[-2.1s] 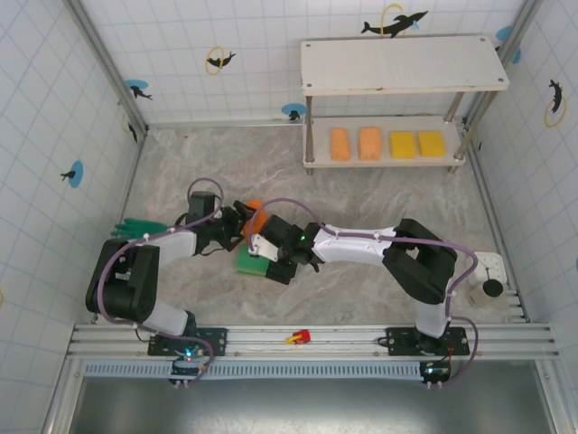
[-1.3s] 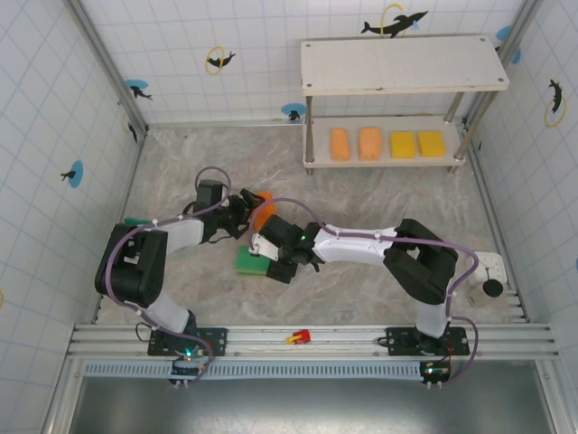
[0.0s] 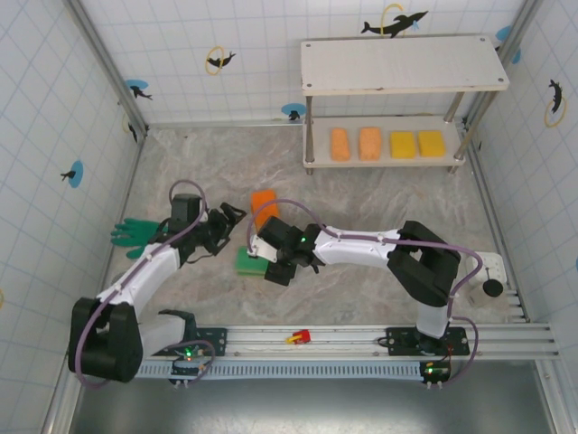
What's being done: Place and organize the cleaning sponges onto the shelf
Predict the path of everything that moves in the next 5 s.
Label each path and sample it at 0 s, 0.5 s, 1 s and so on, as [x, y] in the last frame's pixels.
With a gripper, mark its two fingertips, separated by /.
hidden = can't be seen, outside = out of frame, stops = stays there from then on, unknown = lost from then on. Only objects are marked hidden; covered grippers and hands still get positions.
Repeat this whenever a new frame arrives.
green and yellow sponge: [257, 259] [257, 259] [257, 259] [256, 259] [257, 259] [261, 257] [266, 252] stops
green and yellow sponge: [257, 264] [257, 264] [257, 264] [257, 264] [258, 264] [263, 261] [268, 258] stops
robot's left gripper: [229, 236]/[244, 213] [226, 254]/[242, 231] [229, 268]/[246, 245] [235, 270]/[252, 247] [238, 270]/[255, 247] [243, 269]/[261, 246] [250, 264]/[268, 242] [249, 255]/[269, 234] [236, 239]/[257, 219] [209, 220]/[237, 205] [194, 218]/[225, 209]
robot's right gripper: [271, 276]/[279, 247] [271, 277]/[278, 248] [271, 277]/[278, 248] [271, 277]/[278, 248] [273, 277]/[281, 248] [281, 273]/[289, 245] [285, 266]/[294, 237] [286, 259]/[295, 231] [282, 263]/[291, 234] [288, 267]/[296, 238] [283, 257]/[289, 226]

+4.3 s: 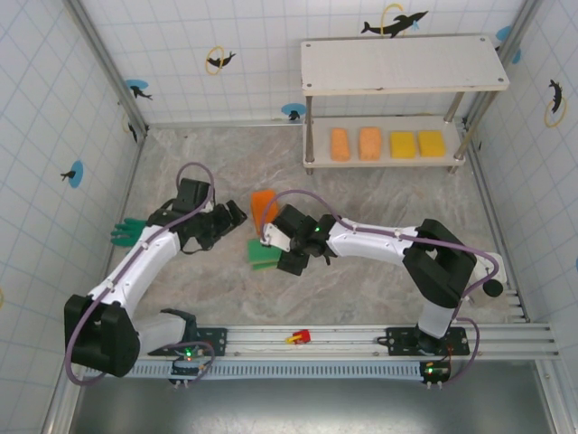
robot's left gripper: [221, 235]/[245, 217] [198, 220]/[228, 210] [202, 219]/[232, 211] [202, 221]/[231, 213] [203, 222]/[233, 214] stops
robot's right gripper: [284, 265]/[292, 236] [288, 262]/[295, 232] [276, 256]/[281, 225] [276, 265]/[277, 234] [277, 262]/[278, 232] [276, 263]/[277, 233] [277, 263]/[278, 234] stops

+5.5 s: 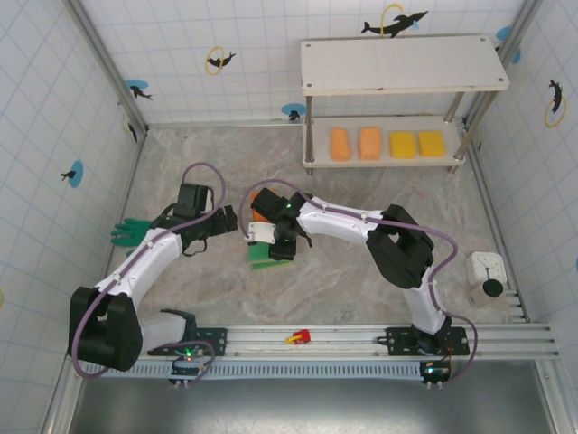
green and yellow sponge: [269, 250] [271, 248] [273, 245] [282, 235] [296, 224] [303, 227] [316, 218] [344, 189] [374, 165] [403, 142] [432, 116]
orange scouring sponge: [265, 209] [265, 209] [265, 208] [268, 205] [272, 199] stops
robot's right gripper: [278, 258]/[279, 239] [279, 256]/[281, 238] [280, 254]/[282, 235] [288, 246]/[292, 228] [304, 231]/[311, 214] [308, 242]/[314, 225] [321, 230]/[329, 214] [347, 203]/[359, 188] [378, 181]/[393, 168] [410, 161]/[430, 150] [430, 133]/[453, 123]

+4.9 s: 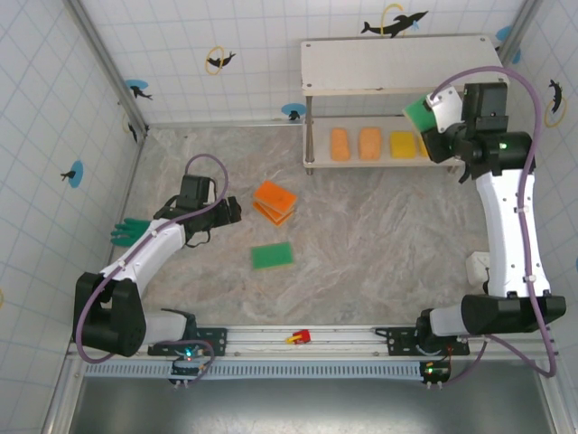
green and yellow sponge: [427, 123] [449, 90] [467, 73] [474, 64] [476, 54] [482, 51] [481, 50] [478, 51] [477, 52] [474, 55] [471, 57]
robot's right gripper: [425, 139]/[448, 128] [447, 108]/[471, 99] [461, 93]/[486, 87] [464, 83]/[488, 80] [466, 68]/[491, 68] [469, 67]/[492, 69] [469, 66]/[492, 68] [467, 64]/[490, 67] stops

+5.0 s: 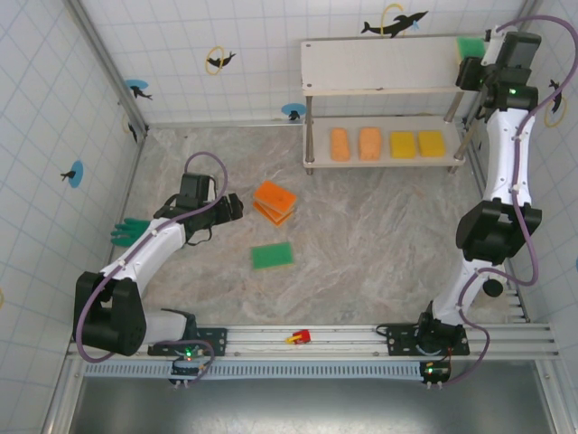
green and yellow sponge: [471, 57] [470, 58] [480, 57] [482, 52] stops
robot's right gripper: [463, 65]/[488, 67] [461, 66]/[489, 68] [460, 70]/[489, 73] [460, 70]/[489, 73] [461, 71]/[492, 75] [465, 69]/[496, 74] [475, 46]/[508, 53] [474, 50]/[506, 64] [469, 57]/[502, 68] [467, 65]/[499, 72] [469, 67]/[497, 72]

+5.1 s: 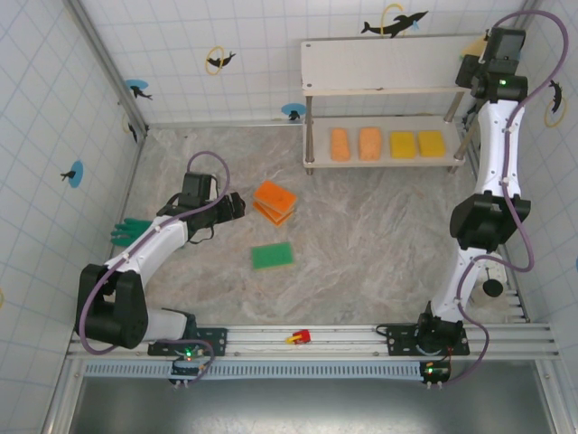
robot's left gripper: [216, 212]/[243, 204] [216, 213]/[243, 204] [216, 213]/[243, 205] [216, 213]/[243, 205] [217, 210]/[244, 202] [221, 207]/[248, 199] [225, 207]/[251, 199] stops
robot's right gripper: [469, 67]/[495, 72] [472, 67]/[491, 70] [477, 68]/[485, 69] [478, 72]/[488, 73] [484, 32]/[520, 51] [485, 45]/[514, 67] [514, 38]/[535, 64] [516, 39]/[527, 64] [510, 39]/[519, 60] [502, 33]/[509, 54] [501, 33]/[507, 51]

